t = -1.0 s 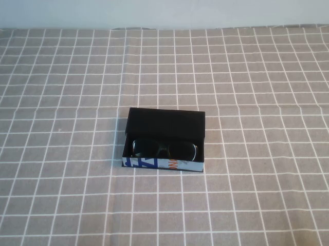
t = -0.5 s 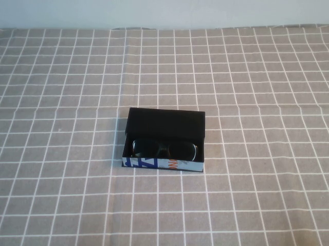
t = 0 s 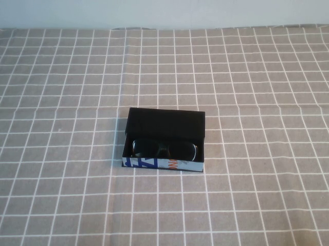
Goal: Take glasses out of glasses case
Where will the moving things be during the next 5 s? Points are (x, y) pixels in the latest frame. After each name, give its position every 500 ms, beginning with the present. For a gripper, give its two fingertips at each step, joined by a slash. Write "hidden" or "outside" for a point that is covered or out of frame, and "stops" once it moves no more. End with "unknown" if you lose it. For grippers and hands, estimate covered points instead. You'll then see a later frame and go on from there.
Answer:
black-framed glasses: (164, 150) (164, 150) (164, 150) (164, 150) (166, 156) (166, 156) (166, 154) (167, 148) (187, 127) (230, 130) (263, 192)
black glasses case with printed front: (164, 139) (164, 139) (164, 139) (164, 139) (166, 146) (166, 146) (166, 145) (167, 144) (168, 143) (168, 141) (167, 137)
robot's right gripper: outside outside outside (281, 138)/(281, 138) (180, 139)/(180, 139) (168, 152)/(170, 140) (167, 152)/(169, 140) (169, 158)/(171, 147) (171, 126)/(172, 123) (232, 119)/(235, 117) (260, 179)/(264, 180)

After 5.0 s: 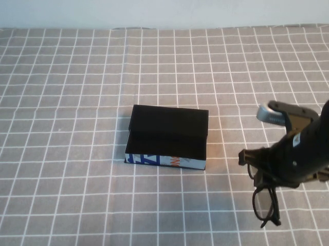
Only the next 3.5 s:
black-framed glasses: (263, 192) (258, 194) stops
robot's right gripper: (260, 179)/(264, 180) (254, 182)/(264, 184) (270, 184)/(278, 184) (316, 190)/(316, 190) outside outside outside outside

